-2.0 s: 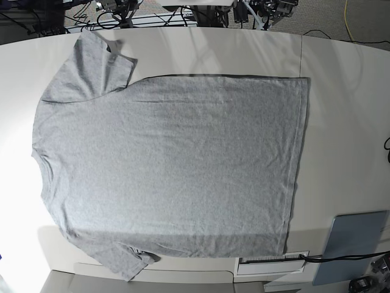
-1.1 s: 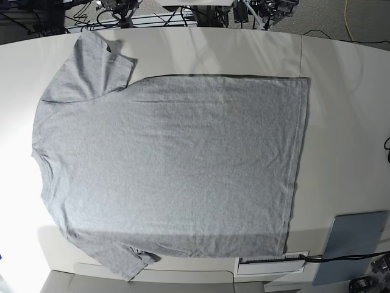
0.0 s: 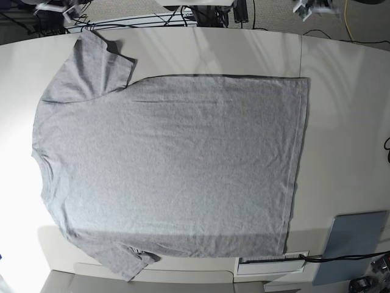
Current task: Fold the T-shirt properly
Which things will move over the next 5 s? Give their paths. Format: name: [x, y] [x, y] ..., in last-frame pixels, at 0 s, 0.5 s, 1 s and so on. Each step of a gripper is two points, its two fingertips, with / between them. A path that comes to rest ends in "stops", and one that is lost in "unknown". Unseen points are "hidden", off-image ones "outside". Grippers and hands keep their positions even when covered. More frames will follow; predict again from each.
grey T-shirt: [166, 160] [166, 160] [166, 161] [166, 161] [166, 161] [166, 161] [166, 161] [168, 149] [171, 137] [170, 145] [170, 154]
robot's left gripper: [304, 13]/[295, 6] [300, 79]/[294, 68] [292, 98]/[286, 85] [287, 93]/[287, 92] [287, 92]/[286, 91] [287, 92]/[286, 91] [287, 92]/[286, 91] [298, 75]/[298, 74] [303, 54]/[302, 53] [303, 85]/[302, 84] [305, 101]/[304, 100]
robot's right gripper: outside [56, 47]/[50, 51] [48, 50]/[43, 54] [56, 40]/[49, 49] [65, 42]/[62, 51] [82, 56]/[79, 65] [85, 69]/[84, 73] [75, 47]/[75, 48] [62, 44]/[62, 46] [62, 89]/[61, 90] [79, 111]/[78, 112]

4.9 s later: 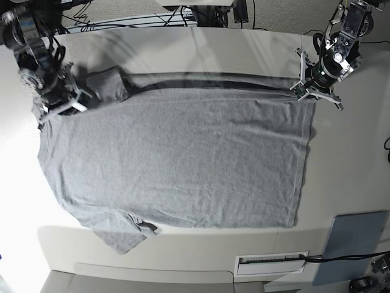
grey T-shirt: [170, 153] [171, 158] [171, 161] [169, 163] [169, 163] [169, 163] [169, 163] [170, 163] [168, 151] [164, 129] [163, 119]
robot's left gripper: [304, 99]/[303, 98] [309, 111]/[308, 110] [320, 112]/[319, 111] [318, 140]/[317, 139] [308, 135]/[307, 134] [315, 139]/[305, 129] [317, 129]/[305, 125] [300, 131]/[300, 131] [294, 100]/[293, 100] [292, 74]/[292, 74] [293, 55]/[293, 55]
robot's right gripper: [76, 104]/[76, 106] [84, 125]/[84, 127] [87, 126]/[86, 127] [82, 126]/[82, 127] [86, 126]/[85, 128] [86, 120]/[81, 131] [85, 108]/[75, 115] [88, 108]/[88, 108] [87, 94]/[87, 95] [70, 61]/[70, 61] [62, 53]/[62, 53]

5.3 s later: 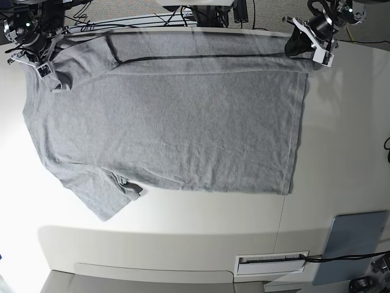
grey T-shirt: [163, 114] [167, 111] [170, 109] [171, 109] [171, 109] [171, 109] [171, 109] [171, 109] [171, 109] [172, 108] [173, 106]
robot's left gripper: [293, 51]/[293, 51] [308, 77]/[307, 76] [323, 147]/[309, 144] [307, 185]/[294, 185] [310, 176]/[297, 176] [309, 180]/[296, 179] [291, 178]/[289, 178] stops
robot's right gripper: [62, 53]/[61, 54] [55, 91]/[55, 91] [57, 137]/[43, 143] [52, 150]/[39, 155] [70, 145]/[57, 151] [87, 137]/[75, 144] [87, 137]/[75, 144] [86, 172]/[73, 179] [88, 186]/[76, 192] [80, 180]/[67, 182] [72, 180]/[71, 181]

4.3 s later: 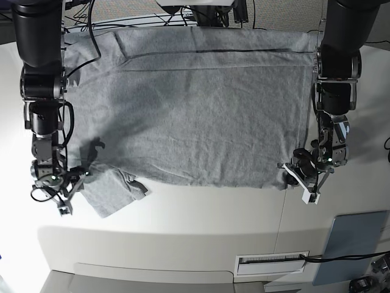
grey T-shirt: [171, 109] [173, 107] [174, 105] [175, 103] [176, 89] [175, 78] [173, 75] stops
robot's left gripper: [291, 178]/[290, 178] [291, 178]/[290, 178] [289, 180]/[288, 180] [293, 164]/[292, 164] [307, 141]/[306, 141] [304, 110]/[303, 110] [310, 101]/[309, 100] [309, 99]/[308, 99] [312, 91]/[307, 89] [328, 91]/[317, 90] [317, 78]/[306, 79]
robot's right gripper: [78, 188]/[66, 192] [79, 177]/[71, 179] [71, 183]/[70, 183] [61, 170]/[60, 170] [54, 144]/[53, 144] [47, 112]/[46, 112] [53, 88]/[52, 88] [50, 75]/[49, 76] [60, 81]/[51, 84] [74, 92]/[65, 95] [92, 87]/[83, 91]

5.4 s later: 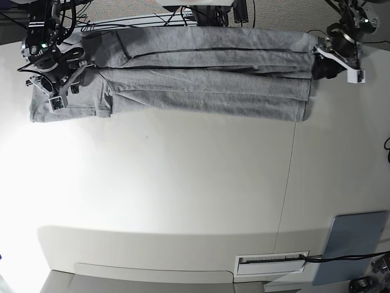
grey T-shirt: [172, 73] [172, 73] [172, 73] [172, 73] [172, 73] [172, 73] [193, 76] [195, 75] [178, 75] [161, 75] [160, 75]
robot's left gripper: [332, 78]/[321, 78] [320, 79]/[313, 82] [308, 86]/[302, 89] [316, 82]/[308, 84] [311, 74]/[305, 75] [304, 81]/[299, 83] [322, 91]/[321, 91] [318, 98]/[317, 99] [218, 98]/[217, 98] [183, 97]/[166, 92] [195, 101]/[177, 88]
robot's right gripper: [92, 87]/[83, 90] [92, 87]/[83, 90] [92, 87]/[83, 90] [92, 87]/[83, 90] [92, 87]/[83, 90] [92, 87]/[83, 90] [92, 90]/[83, 93] [90, 103]/[81, 106] [90, 106]/[81, 109] stops

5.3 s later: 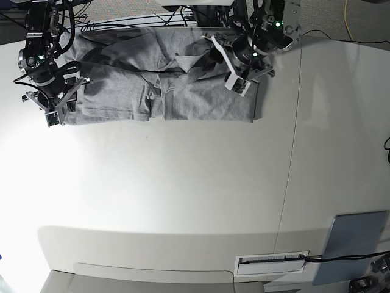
grey T-shirt: [160, 75] [160, 75] [160, 75] [160, 75] [160, 75] [160, 75] [160, 75] [161, 75] [154, 76] [151, 78] [172, 77]
robot's left gripper: [229, 82]/[210, 73] [162, 59]/[148, 46] [182, 94]/[167, 83] [164, 78]/[149, 66] [168, 123]/[151, 112] [227, 112]/[212, 103] [222, 111]/[207, 101] [222, 111]/[207, 101] [224, 110]/[209, 100] [226, 106]/[211, 97] [235, 82]/[219, 73]
robot's right gripper: [88, 106]/[79, 109] [88, 106]/[79, 109] [77, 102]/[68, 105] [67, 102]/[58, 104] [57, 92]/[49, 95] [63, 69]/[53, 71] [88, 73]/[79, 76] [104, 72]/[102, 73] [77, 87]/[75, 88] [108, 95]/[106, 96] [213, 79]/[211, 81]

